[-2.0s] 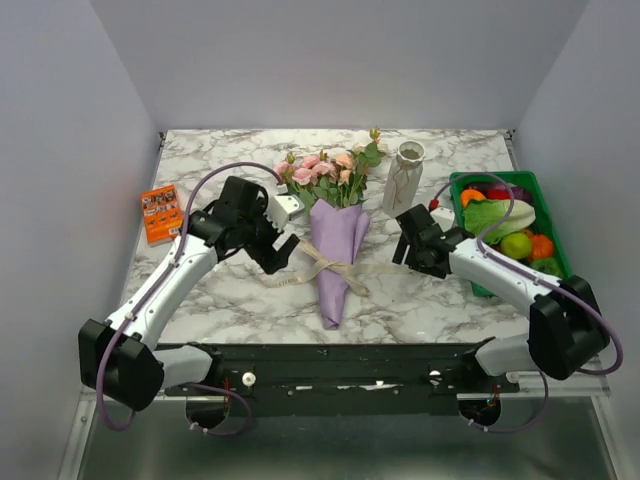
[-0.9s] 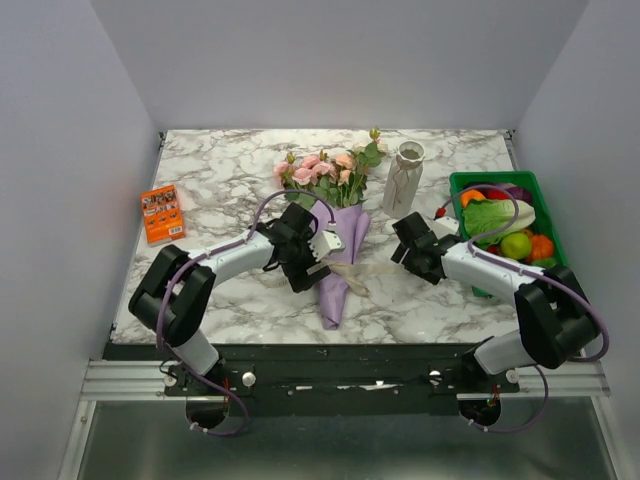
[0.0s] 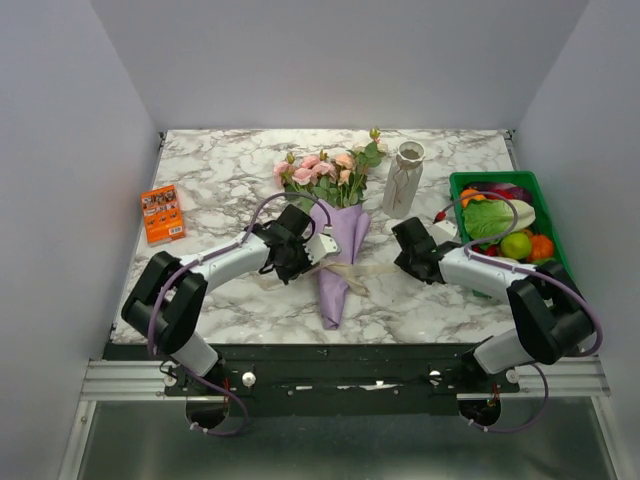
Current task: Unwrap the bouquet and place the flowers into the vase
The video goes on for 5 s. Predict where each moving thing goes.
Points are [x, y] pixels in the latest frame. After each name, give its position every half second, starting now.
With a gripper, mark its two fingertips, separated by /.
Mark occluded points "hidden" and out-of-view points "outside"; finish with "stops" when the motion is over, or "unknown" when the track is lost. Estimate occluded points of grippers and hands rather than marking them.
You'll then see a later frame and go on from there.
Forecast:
cream ribbon: [334, 269] [336, 269] [328, 257] [309, 265] [301, 270] [298, 272] [298, 272] [281, 269] [291, 273] [301, 275] [302, 275]
robot's left gripper: [296, 277]/[296, 277] [294, 267]/[294, 267] [252, 235]/[252, 235] [156, 231]/[156, 231] [176, 213]/[209, 229] [192, 214]/[224, 229] [192, 219]/[224, 234] [192, 218]/[224, 233] [243, 212]/[269, 232] [309, 197]/[325, 215] [323, 215]/[334, 232]
robot's right gripper: [404, 260]/[416, 268] [414, 265]/[414, 265] [443, 247]/[443, 247] [491, 228]/[491, 228] [352, 266]/[379, 256] [300, 278]/[318, 257] [306, 283]/[313, 273] [329, 248]/[329, 248] [402, 270]/[426, 274] [420, 243]/[454, 253] [404, 232]/[434, 236]

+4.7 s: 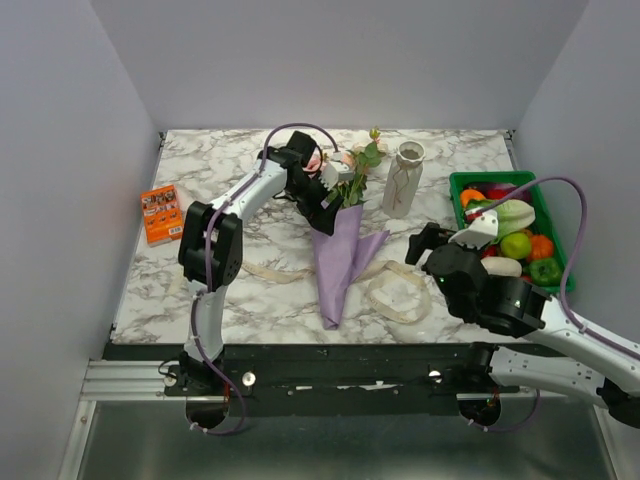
purple and pink wrapping paper: [341, 256] [342, 260] [340, 257] [333, 251] [327, 253] [328, 252] [328, 252] [327, 252] [325, 250] [315, 251] [326, 255]
robot's left gripper: [320, 216]/[332, 233] [325, 215]/[333, 228] [330, 220]/[330, 220] [324, 208]/[324, 208] [312, 210]/[325, 231] [305, 206]/[313, 225] [306, 211]/[312, 226] [315, 216]/[315, 216] [314, 218]/[314, 218] [336, 215]/[336, 215] [299, 184]/[317, 200]
robot's right gripper: [414, 235]/[446, 242] [401, 232]/[430, 234] [405, 229]/[431, 232] [408, 228]/[432, 230] [403, 230]/[431, 232] [397, 232]/[422, 232] [398, 231]/[419, 231] [400, 230]/[419, 230] [404, 229]/[422, 229] [408, 227]/[426, 228] [407, 227]/[435, 228]

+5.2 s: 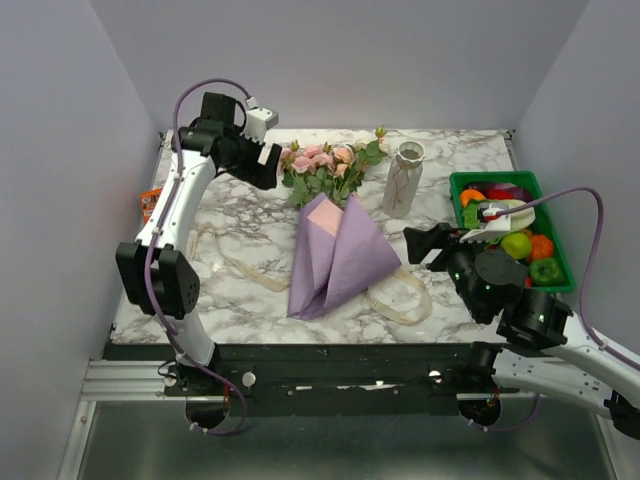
purple and pink wrapping paper: [338, 257] [348, 262] [356, 274] [356, 274] [355, 273] [330, 271] [312, 269] stops
robot's left gripper: [251, 172]/[277, 186] [310, 194]/[331, 217] [306, 164]/[331, 187] [251, 157]/[282, 176] [245, 168]/[276, 188] [182, 146]/[224, 158] [160, 167]/[206, 179] [177, 165]/[219, 180] [261, 200]/[276, 214] [274, 211]/[285, 224] [277, 216]/[286, 226]
robot's right gripper: [407, 227]/[436, 228] [415, 227]/[443, 229] [381, 251]/[409, 253] [381, 259]/[396, 264] [370, 249]/[370, 249] [253, 201]/[253, 201] [186, 242]/[206, 228] [256, 200]/[280, 187] [317, 207]/[337, 195] [331, 213]/[349, 202] [335, 210]/[352, 199]

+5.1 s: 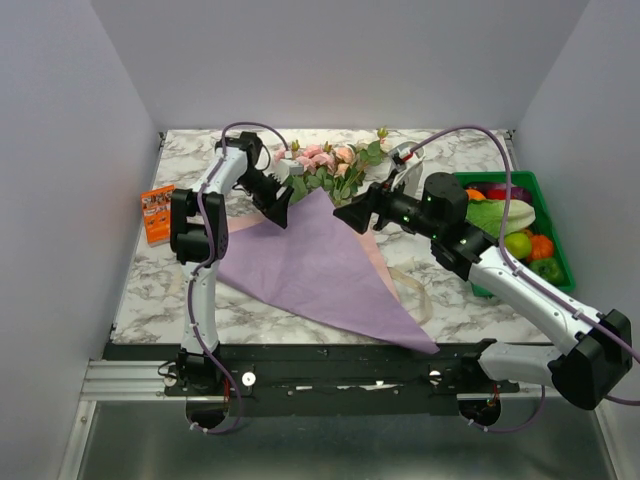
robot's left gripper: [278, 218]/[286, 227] [281, 228]/[282, 229] [280, 215]/[286, 225] [276, 207]/[284, 221] [283, 218]/[287, 226] [283, 214]/[290, 227] [286, 211]/[290, 219] [287, 220]/[290, 228] [285, 215]/[291, 229] [286, 201]/[293, 215] [290, 221]/[294, 231]
robot's right gripper: [336, 210]/[352, 199] [335, 206]/[350, 197] [336, 206]/[350, 197] [337, 211]/[351, 201] [338, 211]/[350, 202] [337, 217]/[347, 207] stops

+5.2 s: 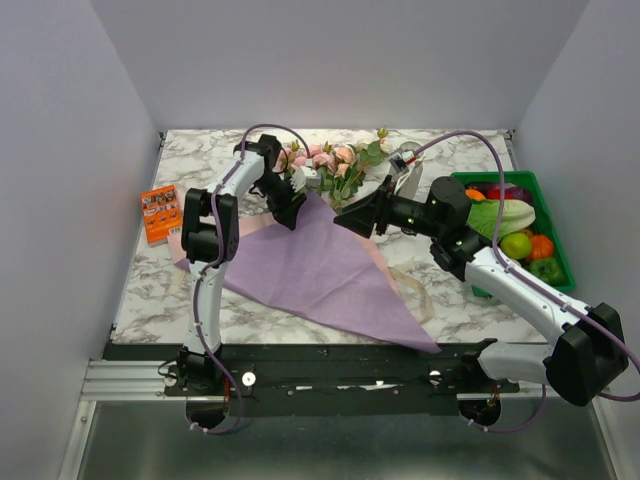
purple and pink wrapping paper: [308, 270] [308, 271] [308, 272] [309, 272] [312, 272] [316, 278] [315, 285] [301, 307] [301, 312] stops
robot's left gripper: [290, 218]/[295, 229] [292, 213]/[294, 220] [293, 219]/[293, 219] [291, 219]/[291, 219] [286, 228]/[286, 228] [261, 269]/[261, 269] [233, 248]/[249, 295] [212, 179]/[252, 204] [233, 214]/[264, 237] [229, 236]/[259, 255] [228, 236]/[258, 254]
robot's right gripper: [336, 218]/[343, 209] [336, 218]/[342, 210] [336, 218]/[342, 211] [337, 218]/[343, 212] [343, 200]/[348, 196] [320, 233]/[326, 230] [298, 288]/[301, 284] [295, 303]/[306, 289] [319, 221]/[335, 221] [326, 215]/[337, 216] [331, 215]/[333, 216]

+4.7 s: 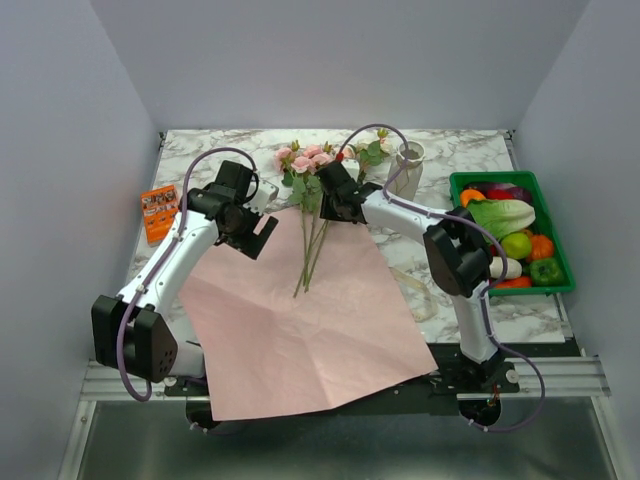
white rose stem: [346, 198] [350, 199] [354, 200] [357, 203] [359, 205] [359, 205] [357, 188] [357, 150] [427, 60] [453, 32] [436, 67]
peach rose stem: [332, 205] [339, 207] [345, 209] stops
robot's left gripper: [227, 237]/[257, 254] [229, 236]/[258, 254] [230, 231]/[259, 248] [230, 228]/[260, 245] [231, 227]/[261, 244] [231, 234]/[259, 252] [230, 233]/[259, 251] [229, 232]/[258, 250] [228, 223]/[258, 241] stops
robot's right gripper: [325, 214]/[336, 216] [334, 214]/[334, 214] [346, 198]/[346, 198] [354, 139]/[354, 139] [348, 219]/[358, 218] [357, 222]/[362, 222] [360, 219]/[360, 219] [354, 183]/[354, 183] [409, 63]/[409, 63] [452, 27]/[452, 27] [430, 73]/[430, 73]

